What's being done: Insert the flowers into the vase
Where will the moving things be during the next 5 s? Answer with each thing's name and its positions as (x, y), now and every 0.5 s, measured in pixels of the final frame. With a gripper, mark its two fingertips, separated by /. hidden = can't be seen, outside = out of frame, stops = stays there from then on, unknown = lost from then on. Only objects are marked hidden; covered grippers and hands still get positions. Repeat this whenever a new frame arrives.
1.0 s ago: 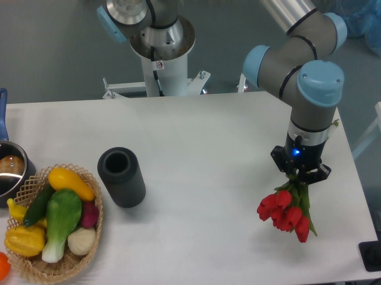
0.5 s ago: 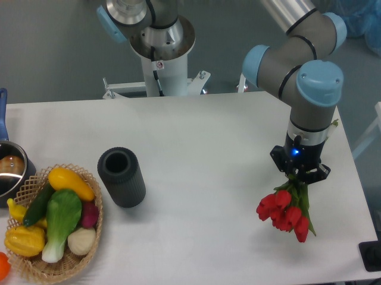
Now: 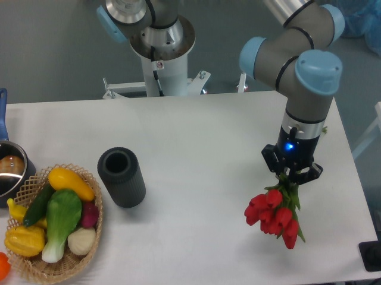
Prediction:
red tulip bouquet: (281, 205) (267, 210) (249, 213) (217, 204) (171, 167) (121, 133) (106, 131) (99, 125) (100, 131) (107, 149) (111, 160)
gripper: (284, 187)/(284, 187) (272, 187)/(272, 187) (256, 189)/(256, 189) (230, 184)/(230, 184) (182, 156)/(182, 156) (140, 129)/(138, 127) (119, 128)/(118, 126) (110, 122)/(109, 121) (109, 127)/(108, 126) (118, 143)/(117, 141) (126, 159)/(118, 147)

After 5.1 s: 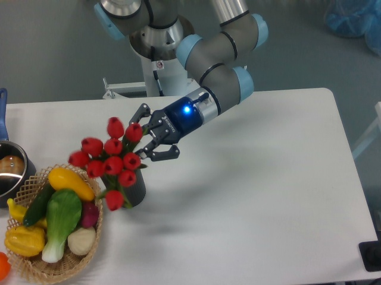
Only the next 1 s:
gripper: (133, 163)/(119, 142) (144, 166)/(120, 134) (169, 145)/(142, 120)

